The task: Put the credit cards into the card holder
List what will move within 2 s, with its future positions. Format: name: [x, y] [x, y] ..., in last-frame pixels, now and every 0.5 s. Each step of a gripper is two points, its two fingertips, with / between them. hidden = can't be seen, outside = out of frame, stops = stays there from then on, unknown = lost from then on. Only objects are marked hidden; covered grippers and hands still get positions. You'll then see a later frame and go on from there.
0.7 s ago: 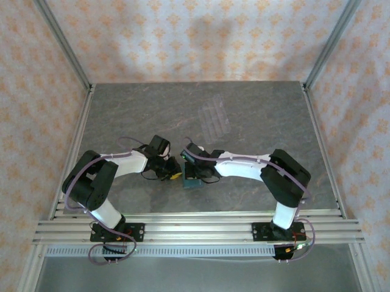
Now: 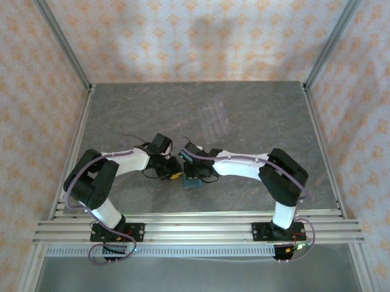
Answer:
robot's left gripper: [180, 175]/[182, 173] [153, 142]/[168, 137] [98, 147]/[121, 138] [103, 147]/[124, 140] [113, 137]/[135, 133]
robot's right gripper: [190, 173]/[193, 173] [182, 147]/[203, 144] [243, 132]/[266, 133] [265, 135]/[287, 140] [268, 131]/[289, 137]

